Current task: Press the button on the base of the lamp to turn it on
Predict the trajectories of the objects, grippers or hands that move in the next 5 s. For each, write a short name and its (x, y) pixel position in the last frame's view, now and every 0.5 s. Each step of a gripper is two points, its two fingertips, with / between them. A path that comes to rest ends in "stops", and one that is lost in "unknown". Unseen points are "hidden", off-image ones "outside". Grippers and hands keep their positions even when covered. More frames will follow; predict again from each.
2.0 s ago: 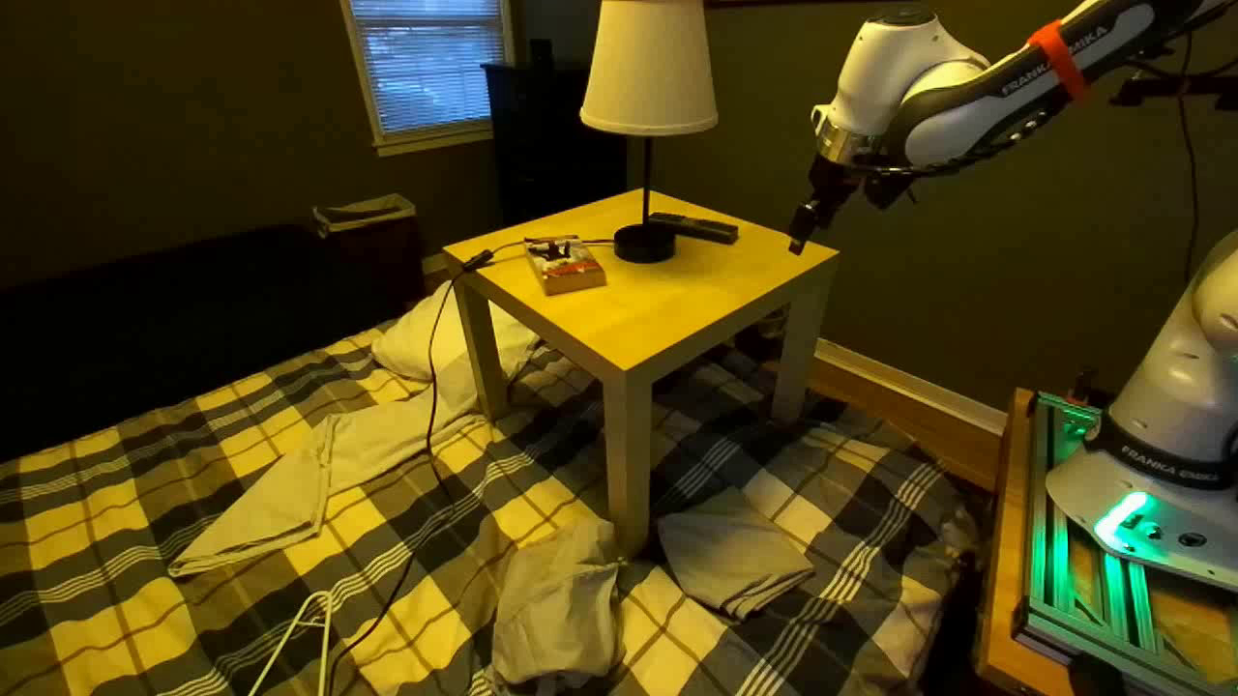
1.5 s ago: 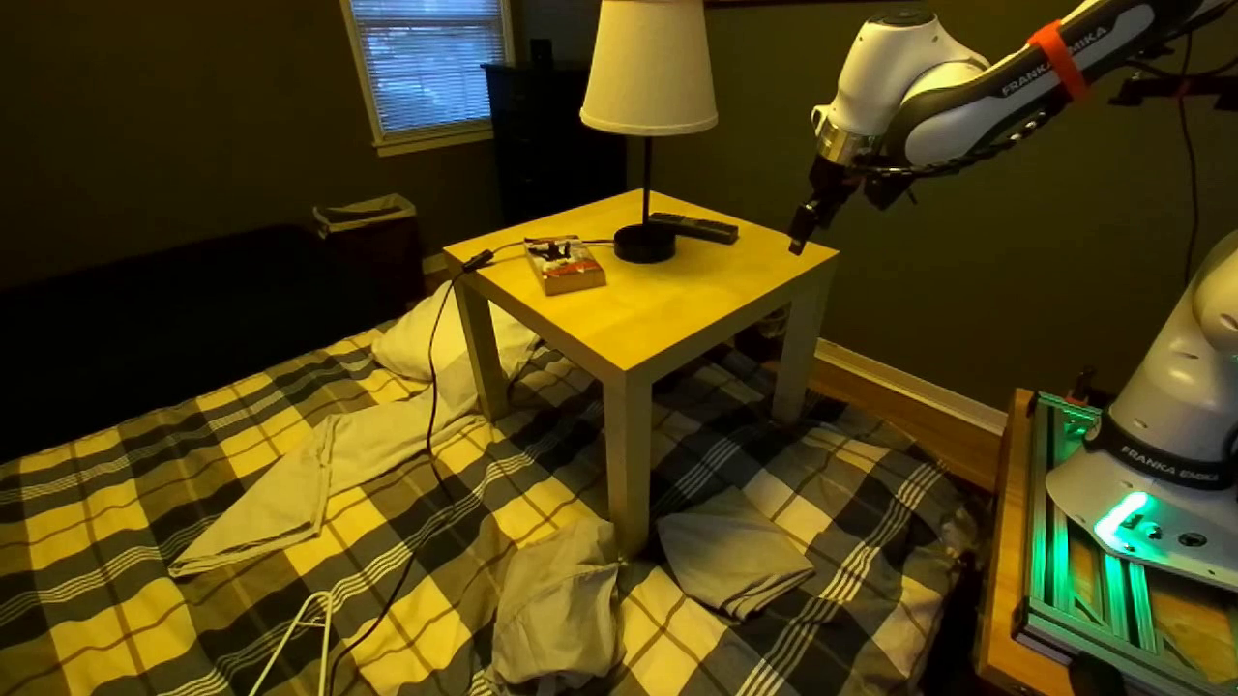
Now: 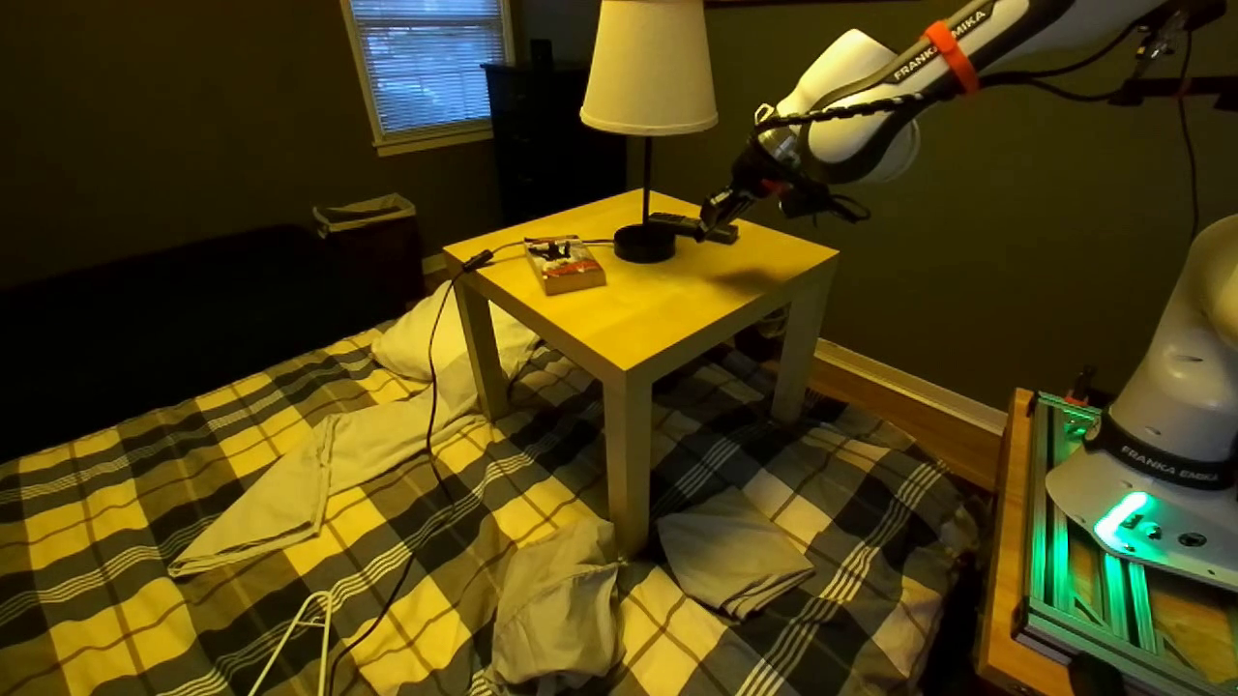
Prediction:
gripper: (697, 239)/(697, 239) (673, 226)/(672, 226) (668, 226)/(668, 226) (665, 231)/(664, 232) (662, 228)/(661, 228) (660, 230)/(659, 230) (658, 229)/(658, 229) (664, 229)/(663, 229) stops

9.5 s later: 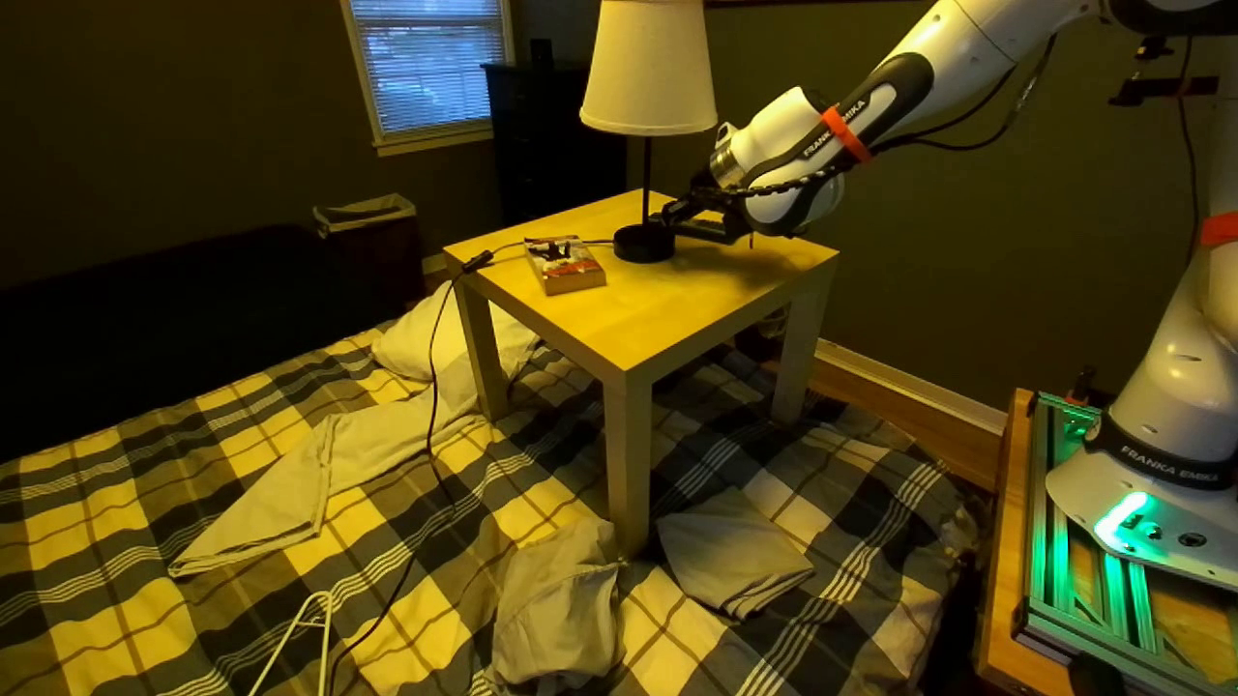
gripper: (658, 229)/(658, 229) (658, 230)/(658, 230) (657, 231)/(657, 231) (656, 234)/(656, 235) (658, 238)/(658, 238) (658, 243)/(658, 243) (659, 236)/(659, 236) (689, 233)/(686, 235) (731, 223)/(715, 236) (759, 173)/(729, 188) (780, 152)/(749, 164)

